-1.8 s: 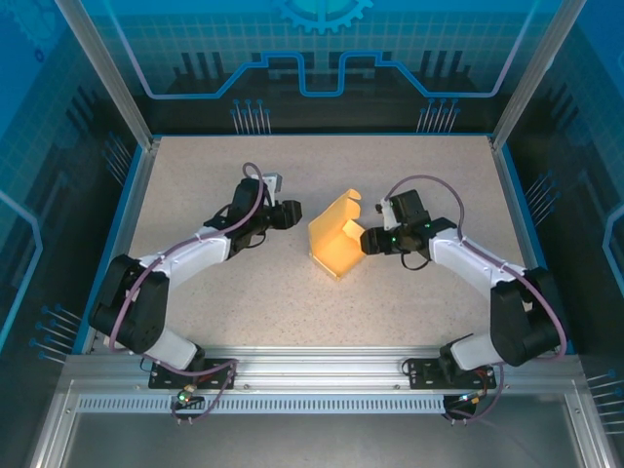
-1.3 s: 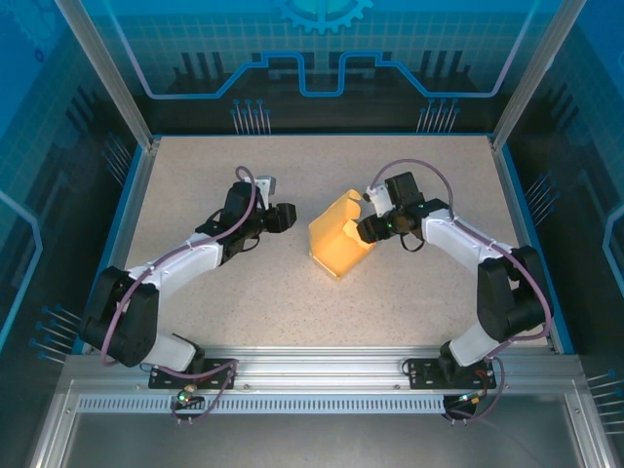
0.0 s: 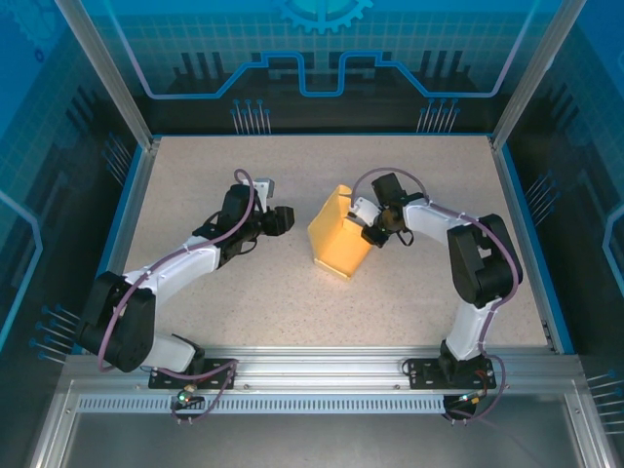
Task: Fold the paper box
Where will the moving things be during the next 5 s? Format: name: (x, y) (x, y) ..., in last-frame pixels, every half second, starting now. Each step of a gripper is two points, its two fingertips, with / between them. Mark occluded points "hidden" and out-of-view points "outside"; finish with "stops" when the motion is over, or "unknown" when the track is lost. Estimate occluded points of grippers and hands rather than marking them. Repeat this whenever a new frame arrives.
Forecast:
small blue block: hidden hidden hidden hidden hidden hidden hidden (269, 219) (296, 233) (307, 241) (308, 242)
robot's left gripper: (272, 212)/(290, 213) (272, 212)/(290, 213) (272, 213)/(290, 214) (272, 214)/(289, 215) (261, 219)/(279, 218) (244, 224)/(266, 219) (249, 225)/(261, 222) (254, 219)/(262, 216) (291, 231)/(298, 229) (300, 237)/(306, 235) (301, 237)/(307, 236)
robot's right gripper: (367, 236)/(369, 234) (371, 231)/(372, 230) (370, 229)/(371, 227) (365, 237)/(373, 229) (362, 232)/(375, 223) (361, 231)/(376, 221) (359, 232)/(374, 222) (348, 234)/(363, 221) (318, 251)/(331, 229) (310, 255)/(318, 230) (308, 250)/(312, 234)

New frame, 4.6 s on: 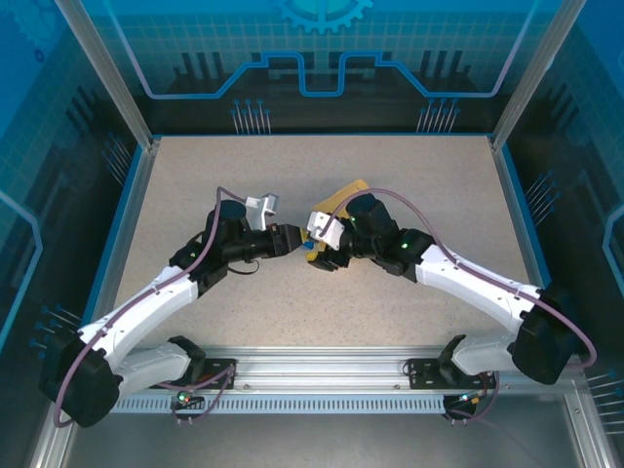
small blue block: (308, 242) (308, 242) (311, 241) (328, 241) (338, 241) (343, 239) (349, 237) (352, 236) (353, 236) (352, 237) (347, 241)
robot's left gripper: (301, 237)/(306, 236) (301, 237)/(307, 236) (300, 237)/(307, 236) (279, 226)/(293, 224) (264, 227)/(279, 225) (263, 228)/(278, 226) (263, 230)/(278, 228) (264, 235)/(279, 232) stops
robot's right gripper: (309, 254)/(316, 230) (308, 251)/(312, 235) (307, 247)/(310, 237) (338, 250)/(342, 240) (347, 244)/(349, 235) (349, 246)/(350, 237) (350, 244)/(352, 230) (348, 242)/(354, 226) (376, 232)/(396, 227) (362, 233)/(379, 232) (349, 251)/(365, 249)

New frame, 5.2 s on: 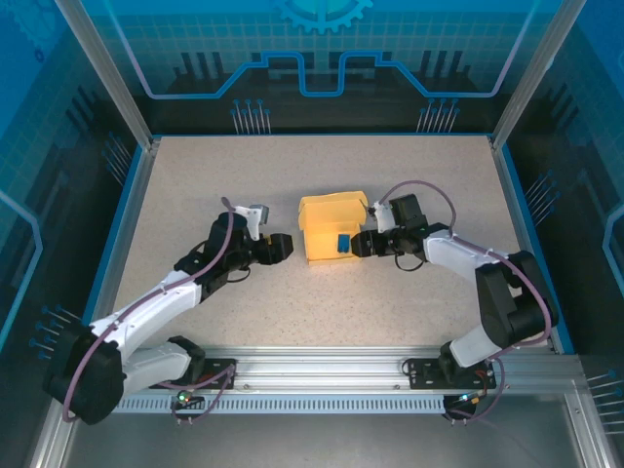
yellow paper box: (332, 228) (332, 228) (332, 228) (332, 225) (331, 221) (329, 213) (331, 211) (329, 220) (328, 230) (328, 237) (329, 242)
small blue block: (343, 243) (343, 243) (343, 243) (343, 241) (342, 237) (339, 228) (341, 225) (340, 232) (338, 239) (338, 243) (339, 245)
robot's left gripper: (272, 239)/(291, 240) (286, 221)/(305, 224) (293, 215)/(305, 217) (299, 214)/(305, 215) (301, 211)/(302, 211) (301, 202)/(301, 202) (300, 203)/(300, 203) (300, 214)/(300, 214) (299, 223)/(299, 223) (299, 228)/(299, 228) (300, 233)/(300, 233)
robot's right gripper: (352, 246)/(369, 244) (359, 215)/(377, 209) (358, 210)/(365, 207) (360, 211)/(362, 210) (358, 206)/(358, 206) (356, 199)/(357, 199) (353, 195)/(354, 195) (351, 205)/(352, 205) (352, 216)/(352, 216) (353, 223)/(353, 223) (354, 228)/(355, 228)

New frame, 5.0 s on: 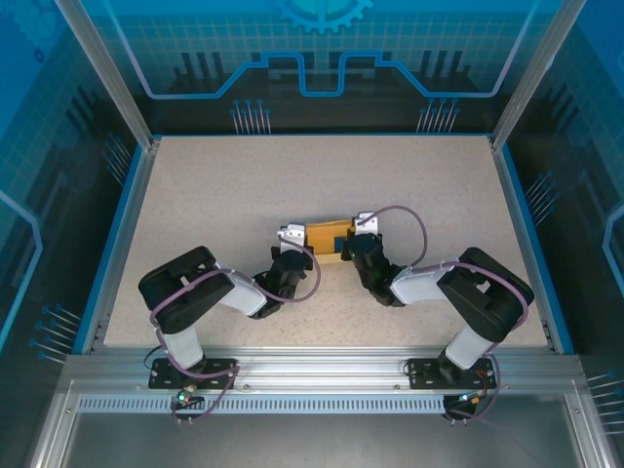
robot's left gripper: (299, 233)/(300, 233) (297, 237)/(300, 238) (289, 236)/(302, 238) (280, 236)/(298, 240) (283, 199)/(303, 202) (312, 205)/(330, 211) (316, 216)/(333, 221) (320, 229)/(337, 236) (321, 231)/(336, 237) (323, 238)/(337, 244) (322, 246)/(337, 252)
robot's right gripper: (354, 228)/(355, 228) (354, 230)/(355, 230) (355, 230)/(355, 230) (355, 231)/(355, 231) (354, 231)/(355, 231) (355, 231)/(355, 231) (354, 232)/(356, 232) (355, 242)/(362, 241) (358, 252)/(372, 249) (368, 236)/(382, 234) (353, 246)/(367, 244)

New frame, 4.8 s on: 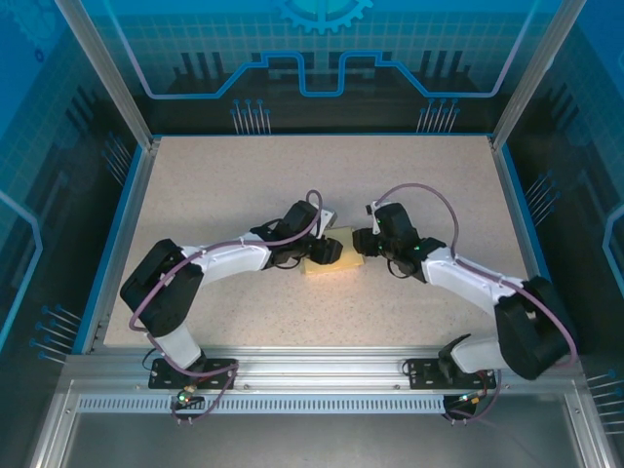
robot's left gripper: (323, 244)/(338, 250) (319, 250)/(334, 256) (318, 241)/(334, 247) (293, 223)/(313, 227) (289, 227)/(311, 230) (281, 227)/(304, 229) (298, 215)/(319, 217) (308, 232)/(324, 234) (304, 248)/(320, 249) (304, 245)/(317, 246) (303, 248)/(313, 248)
robot's right gripper: (358, 236)/(373, 234) (352, 248)/(365, 247) (353, 246)/(368, 243) (348, 259)/(366, 252) (325, 271)/(343, 260) (321, 273)/(341, 261) (326, 273)/(347, 265) (330, 267)/(349, 263) (337, 250)/(356, 246) (341, 263)/(358, 265) (335, 258)/(346, 261)

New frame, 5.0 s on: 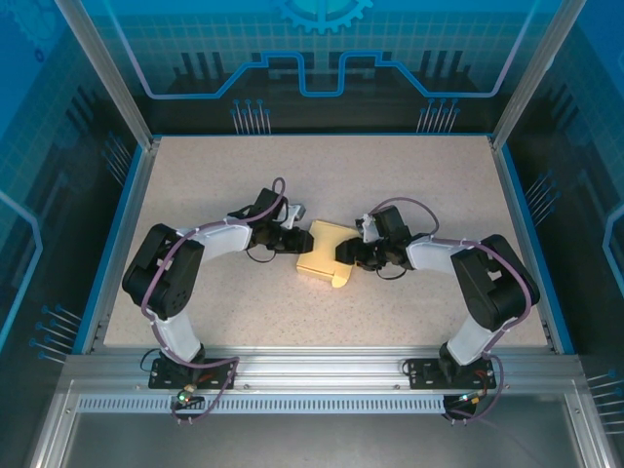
yellow paper box: (328, 253) (329, 249) (332, 247) (334, 247) (336, 248) (336, 248) (336, 248) (336, 248) (336, 248) (334, 245) (332, 241)
robot's left gripper: (303, 248)/(312, 248) (304, 250)/(312, 249) (310, 250)/(318, 249) (312, 248)/(321, 247) (318, 255)/(328, 254) (306, 249)/(320, 249) (301, 256)/(321, 266) (319, 259)/(340, 278) (325, 257)/(342, 271) (328, 258)/(338, 267) (318, 250)/(326, 258)
robot's right gripper: (335, 257)/(346, 261) (335, 249)/(343, 252) (336, 245)/(344, 248) (336, 246)/(343, 248) (331, 240)/(337, 241) (333, 240)/(337, 241) (332, 240)/(337, 241) (332, 240)/(337, 241) (332, 240)/(337, 241) (333, 239)/(341, 240) (346, 220)/(361, 220)

